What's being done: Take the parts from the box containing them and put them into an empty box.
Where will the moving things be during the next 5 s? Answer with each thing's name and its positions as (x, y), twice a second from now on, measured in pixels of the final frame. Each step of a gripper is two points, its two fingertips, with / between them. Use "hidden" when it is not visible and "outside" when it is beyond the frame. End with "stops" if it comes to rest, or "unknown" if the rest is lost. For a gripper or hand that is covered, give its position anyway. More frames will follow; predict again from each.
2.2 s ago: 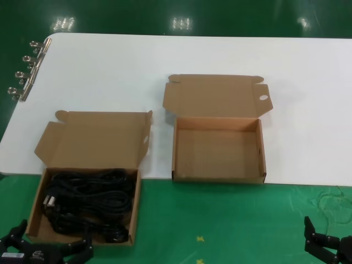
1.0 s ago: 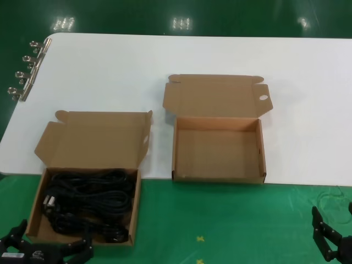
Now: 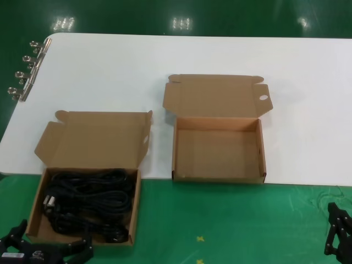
bundled black power cord: (88, 202) (88, 202) (88, 202) (88, 202) (88, 202) (88, 202) (88, 202) (88, 202) (88, 200) (87, 195) (83, 189)
left gripper: (25, 221)/(87, 226) (25, 221)/(87, 226) (40, 203)/(91, 224) (56, 186)/(96, 221) (71, 168)/(101, 219) (81, 166)/(93, 219) (89, 166)/(87, 219) (91, 168)/(88, 219) (90, 183)/(89, 211) (87, 190)/(86, 202) (81, 186)/(81, 196)
right gripper: (331, 203)/(333, 203) (328, 203)/(336, 202) (321, 208)/(341, 205) (314, 212)/(347, 207) (307, 216)/(351, 209) stops

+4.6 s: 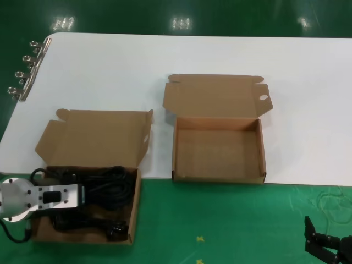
bundled black power cord: (87, 194) (82, 188) (81, 185) (132, 173) (213, 166) (222, 148) (222, 153) (221, 158) (221, 162) stops
left gripper: (86, 191)/(85, 200) (80, 185)/(80, 195) (78, 182)/(79, 192) (131, 169)/(130, 179) (213, 163)/(211, 172) (223, 145)/(219, 154) (219, 133)/(223, 154) (215, 122)/(226, 154) (215, 113)/(227, 155) (199, 121)/(215, 166) (171, 137)/(200, 182)

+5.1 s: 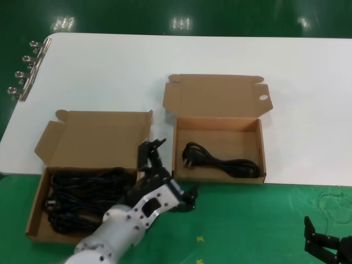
left gripper: (165, 140)/(197, 186) (122, 162)/(171, 194) (72, 194)/(136, 207) (44, 211)/(105, 222) (36, 214)/(97, 223) (33, 215)/(94, 224) (30, 217)/(92, 225) (28, 218)/(89, 226) (26, 220)/(88, 226) stops

